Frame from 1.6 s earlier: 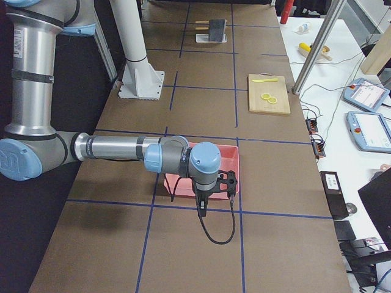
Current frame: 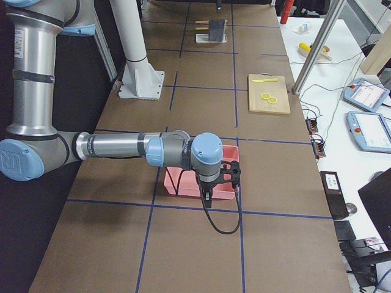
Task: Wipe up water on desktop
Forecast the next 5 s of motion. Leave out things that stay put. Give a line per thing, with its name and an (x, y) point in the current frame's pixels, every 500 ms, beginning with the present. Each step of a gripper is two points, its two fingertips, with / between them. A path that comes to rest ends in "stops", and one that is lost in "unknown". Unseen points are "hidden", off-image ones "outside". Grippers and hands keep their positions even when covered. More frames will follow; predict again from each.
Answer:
dark grey cloth: (217, 30) (217, 30) (217, 30) (217, 30) (217, 29) (217, 29) (217, 27) (217, 24) (219, 22) (224, 21) (229, 21)
robot's left gripper: (217, 10)/(218, 13) (215, 16)/(216, 18) (214, 17)/(215, 19) (214, 18)/(215, 20) (215, 19)/(215, 20) (215, 19)/(215, 19) (214, 19)/(214, 19) (215, 14)/(215, 14) (218, 9)/(218, 9) outside (232, 3)/(232, 3)
robot's right gripper: (207, 180)/(208, 203) (208, 180)/(208, 202) (208, 180)/(208, 202) (208, 180)/(208, 202) (208, 180)/(208, 203) (208, 180)/(208, 203) (208, 180)/(208, 203) (207, 178)/(207, 200) (207, 176)/(207, 199) (211, 168)/(212, 190) (221, 148)/(227, 168)

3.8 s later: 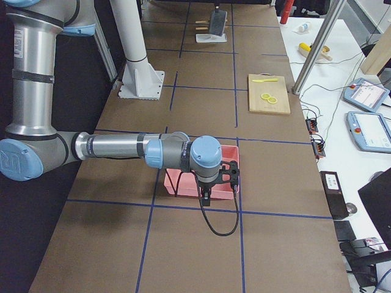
dark grey cloth: (218, 23) (222, 22) (227, 21) (232, 22) (232, 30) (232, 38) (228, 46) (223, 53) (219, 60) stops
robot's left gripper: (216, 11)/(216, 11) (222, 3)/(223, 3) outside (231, 11)/(231, 11) (227, 21)/(228, 21) (231, 28)/(231, 28) (228, 34)/(229, 34) (225, 44)/(225, 44) (220, 50)/(221, 50) stops
robot's right gripper: (206, 178)/(206, 200) (210, 171)/(211, 194) (215, 159)/(219, 180) (234, 121)/(242, 137) (236, 76)/(245, 88) (223, 61)/(233, 71) (217, 60)/(226, 69) (212, 60)/(222, 69) (208, 61)/(217, 70) stops

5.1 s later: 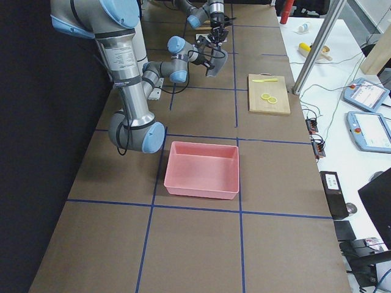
dark grey cloth: (216, 62) (215, 63) (214, 64) (213, 65) (213, 67) (211, 71) (204, 82) (199, 92) (197, 100) (191, 106) (185, 112)
robot's left gripper: (218, 52)/(219, 51) (218, 52)/(219, 51) (218, 52)/(219, 52) (212, 52)/(222, 49) (211, 51)/(223, 48) (217, 41)/(229, 39) (226, 20)/(237, 17) (231, 4)/(241, 0) outside outside outside
robot's right gripper: (209, 63)/(214, 67) (211, 65)/(212, 65) (211, 65)/(212, 65) (211, 64)/(212, 65) (212, 65)/(212, 65) (210, 65)/(210, 65) (204, 74)/(205, 74) (197, 89)/(197, 89) (197, 96)/(197, 96) (195, 101)/(195, 102) (185, 107)/(185, 108)

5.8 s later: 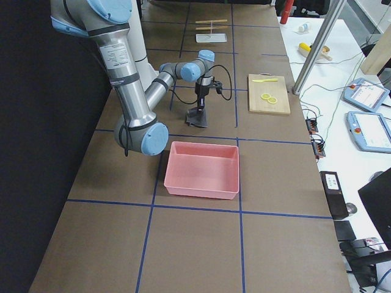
dark grey cloth: (197, 117) (210, 122) (219, 124) (215, 120) (201, 113) (188, 106) (200, 113) (215, 120) (230, 120) (219, 113) (209, 105)
robot's left gripper: outside/(226, 2) outside/(224, 2) outside/(224, 2) outside/(220, 4) outside/(217, 3) stops
robot's right gripper: (199, 113)/(199, 113) (218, 118)/(218, 118) (226, 122)/(226, 123) (220, 115)/(220, 115) (206, 107)/(206, 108) (189, 100)/(189, 100) (200, 106)/(200, 106) (220, 120)/(220, 120) (231, 115)/(231, 115) (220, 96)/(220, 96) (208, 94)/(208, 94)

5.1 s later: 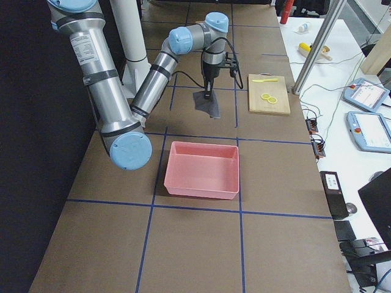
dark grey cloth: (207, 104) (203, 136) (204, 160) (206, 172) (205, 173) (205, 173) (205, 173) hidden hidden hidden hidden
robot's left gripper: outside/(217, 2) outside/(216, 2) outside/(216, 2) outside/(215, 3) outside/(214, 3) outside stops
robot's right gripper: (207, 99)/(207, 99) (202, 131)/(202, 131) (207, 144)/(207, 145) (207, 143)/(209, 155) (209, 152)/(212, 171) (212, 171)/(215, 191) (213, 180)/(214, 201) (212, 186)/(212, 209) (208, 195)/(206, 217) stops

